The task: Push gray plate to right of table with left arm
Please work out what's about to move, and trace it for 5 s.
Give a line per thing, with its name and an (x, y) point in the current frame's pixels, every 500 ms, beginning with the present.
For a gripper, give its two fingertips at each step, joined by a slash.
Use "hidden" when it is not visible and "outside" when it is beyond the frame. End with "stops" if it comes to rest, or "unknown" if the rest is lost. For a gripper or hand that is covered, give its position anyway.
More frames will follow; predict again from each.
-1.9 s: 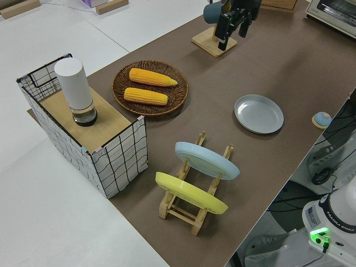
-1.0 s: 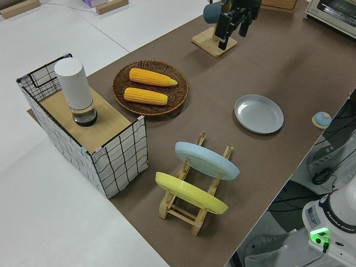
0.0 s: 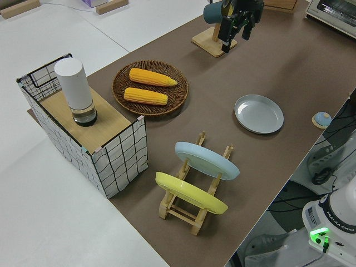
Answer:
black robot gripper: (225, 52)/(245, 39) (228, 64)/(247, 50) (230, 75)/(249, 62) (231, 87)/(248, 72) (232, 98)/(248, 83) (232, 108)/(248, 93) (233, 118)/(248, 103) (233, 125)/(248, 110) (234, 128)/(247, 115) (237, 127)/(245, 118) (239, 125)/(243, 121)

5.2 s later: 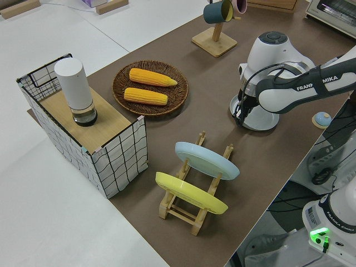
gray plate: (254, 111) (255, 103) (262, 95) (271, 86) (280, 78) (289, 71) (299, 63) (303, 59) (306, 55) stops
black robot gripper: (240, 125)/(242, 122) (243, 118)/(246, 115) (251, 110)/(254, 107) (261, 100)/(264, 98) (271, 91)/(274, 89) (283, 84)/(285, 81) (294, 76)/(296, 74) (299, 72)/(301, 70) (303, 68)/(304, 66) (302, 69)/(307, 61) (299, 69)/(307, 58)

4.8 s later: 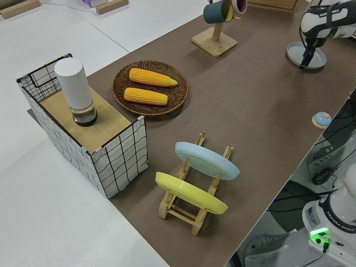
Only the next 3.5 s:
black robot gripper: (301, 69)/(309, 58) (296, 69)/(304, 58) (282, 66)/(291, 54) (267, 62)/(276, 50) (252, 62)/(264, 49) (236, 66)/(252, 52) (226, 59)/(244, 45) (222, 52)/(240, 37)

